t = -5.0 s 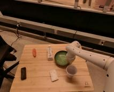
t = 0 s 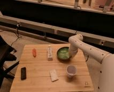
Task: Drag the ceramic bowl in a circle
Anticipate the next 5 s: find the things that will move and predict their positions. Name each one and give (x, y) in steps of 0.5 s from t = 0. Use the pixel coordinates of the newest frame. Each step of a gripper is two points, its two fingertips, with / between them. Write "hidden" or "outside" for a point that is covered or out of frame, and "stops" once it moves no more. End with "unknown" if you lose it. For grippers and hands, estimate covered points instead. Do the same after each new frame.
green ceramic bowl: (64, 54) (66, 55) (67, 55) (68, 56) (69, 57) (71, 57) (72, 54) (66, 53) (65, 53) (63, 54) (63, 54)
robot gripper: (69, 57)/(71, 58) (71, 58)/(72, 59) (72, 58)/(74, 60) (73, 59)/(75, 61) (75, 60)/(76, 61) (76, 61)/(78, 62) (78, 57)/(79, 58) (71, 56)/(72, 57) (70, 56)/(71, 58) (69, 56)/(70, 58) (68, 56)/(70, 58)

